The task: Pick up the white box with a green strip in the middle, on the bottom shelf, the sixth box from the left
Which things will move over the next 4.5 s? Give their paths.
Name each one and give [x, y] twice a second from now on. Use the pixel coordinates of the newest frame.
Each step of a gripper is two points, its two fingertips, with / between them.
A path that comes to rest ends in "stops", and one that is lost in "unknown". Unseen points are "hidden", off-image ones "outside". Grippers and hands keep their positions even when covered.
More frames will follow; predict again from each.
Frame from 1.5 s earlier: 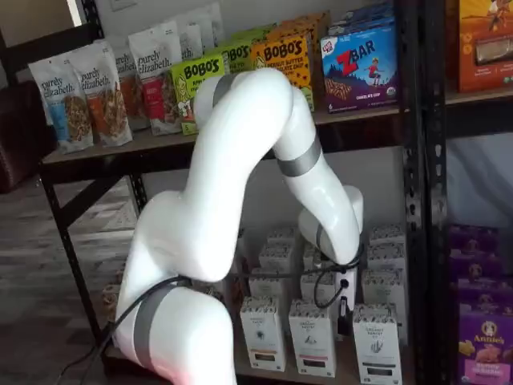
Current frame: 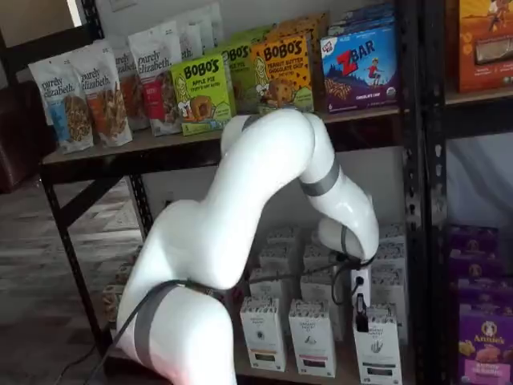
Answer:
white box with green strip: [377, 345] [377, 345] [377, 345] [377, 345] [377, 345] [377, 345] [377, 344] [374, 349] [361, 363] [345, 363]
gripper: [362, 326]/[363, 299] [366, 331]/[367, 306] [368, 333]/[368, 307] [366, 334]/[367, 307] [366, 332]/[367, 310] [366, 331]/[366, 311] [368, 328]/[368, 312] [364, 333]/[365, 317] [351, 347]/[352, 329] [334, 347]/[336, 327]

